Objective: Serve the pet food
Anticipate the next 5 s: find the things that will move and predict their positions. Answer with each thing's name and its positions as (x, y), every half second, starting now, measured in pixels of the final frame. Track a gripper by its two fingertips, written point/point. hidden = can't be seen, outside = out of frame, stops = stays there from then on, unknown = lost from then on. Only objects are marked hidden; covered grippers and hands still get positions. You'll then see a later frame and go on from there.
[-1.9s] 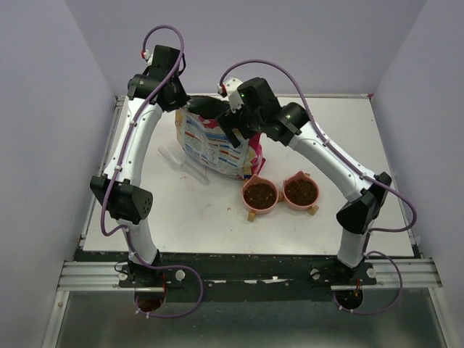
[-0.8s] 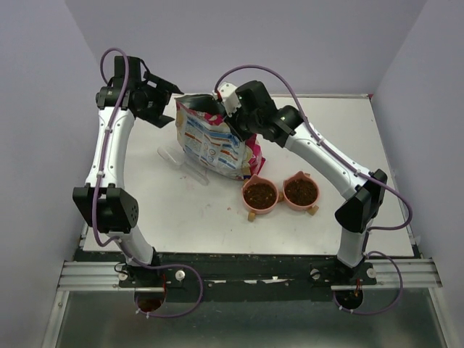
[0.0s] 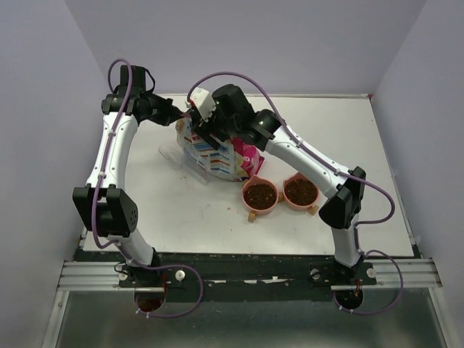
printed pet food bag: (218, 146) (215, 146) (211, 146) (208, 146) (208, 146) (209, 146) (210, 147) (210, 147) (210, 148) (212, 149) (215, 149)
robot's left gripper: (184, 114)/(184, 114) (175, 111)/(175, 111) (171, 113)/(171, 113) (167, 112)/(167, 112) (166, 114)/(166, 114) (161, 120)/(166, 106) (190, 131)/(197, 115) (199, 124)/(199, 124) (199, 125)/(199, 125) (203, 131)/(207, 120) (218, 127)/(218, 127)
robot's right gripper: (204, 139)/(216, 119) (222, 137)/(223, 137) (220, 135)/(225, 126) (189, 133)/(199, 115) (204, 129)/(206, 126) (212, 127)/(212, 127) (212, 128)/(212, 128) (221, 133)/(225, 124) (227, 131)/(227, 131) (233, 130)/(233, 130) (240, 133)/(243, 128)

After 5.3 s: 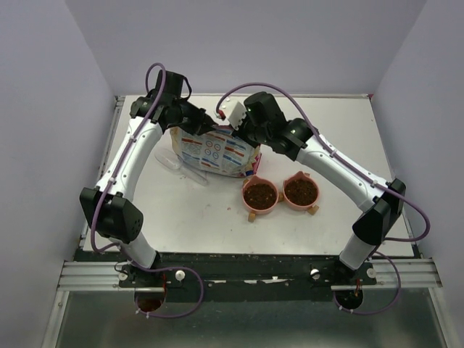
robot's left gripper: (215, 127)/(216, 124) (182, 117)/(182, 116) (180, 118)/(180, 118) (179, 121)/(179, 121) (181, 120)/(181, 120) (180, 120)/(180, 120) (181, 120)/(181, 120) (183, 119)/(183, 119) stops
robot's right gripper: (245, 131)/(245, 131) (244, 131)/(244, 131) (198, 134)/(204, 121) (196, 126)/(196, 126) (212, 128)/(212, 128) (217, 129)/(217, 129) (224, 129)/(224, 129) (229, 127)/(230, 127) (232, 126)/(232, 126) (236, 126)/(236, 126) (241, 127)/(241, 126)

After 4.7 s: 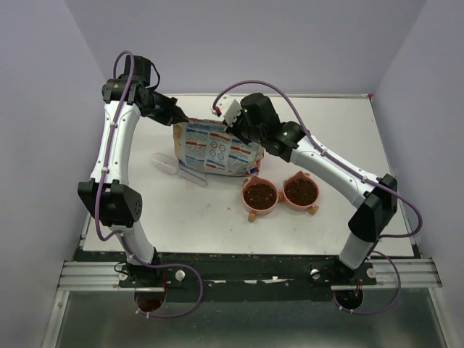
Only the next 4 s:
robot's left gripper: (185, 118)/(185, 118) (186, 118)/(186, 118) (188, 118)/(188, 118) (188, 118)/(188, 118) (189, 118)/(189, 118) (172, 119)/(175, 109) (181, 121)/(187, 105) (158, 88)/(168, 73) (81, 49)/(105, 38)
robot's right gripper: (238, 126)/(238, 126) (243, 127)/(243, 127) (249, 127)/(249, 127) (257, 127)/(257, 127) (263, 127)/(263, 127) (288, 128)/(295, 121) (279, 128)/(302, 113) (326, 90)/(360, 93) (408, 37)/(440, 60)

